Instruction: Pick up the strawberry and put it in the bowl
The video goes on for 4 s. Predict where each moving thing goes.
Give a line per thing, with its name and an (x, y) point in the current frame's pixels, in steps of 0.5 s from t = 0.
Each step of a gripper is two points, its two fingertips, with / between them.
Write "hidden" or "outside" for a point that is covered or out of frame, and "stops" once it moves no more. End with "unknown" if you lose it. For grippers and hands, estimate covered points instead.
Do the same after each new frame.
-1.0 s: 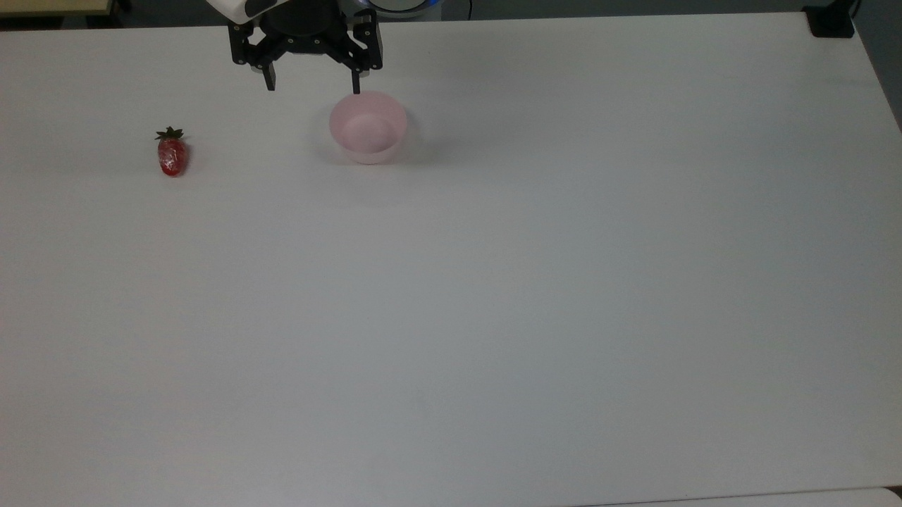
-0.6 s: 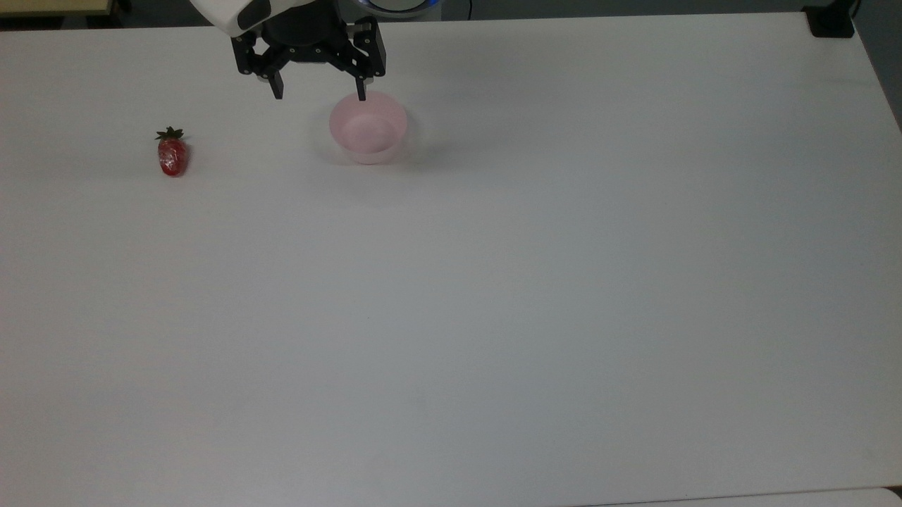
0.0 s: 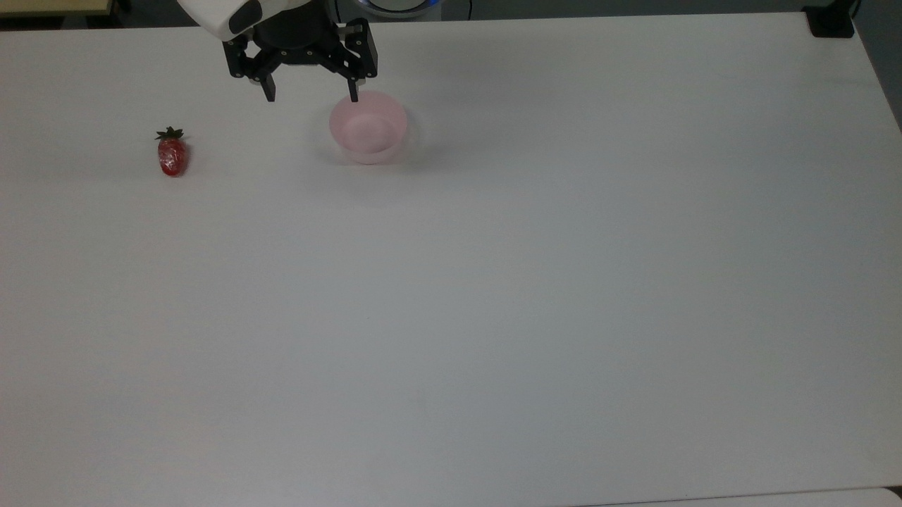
red strawberry: (172, 152) (172, 152) (172, 152) (172, 152) (171, 157) (198, 143) (248, 110) (334, 107) (361, 126)
gripper: (273, 94)/(349, 93) (164, 98)/(236, 90) (135, 141)/(197, 138) (144, 149)/(195, 145) (153, 163)/(186, 161) (164, 158)/(186, 156) (201, 106)/(225, 101) (336, 117)/(357, 110) (335, 113)/(374, 98)

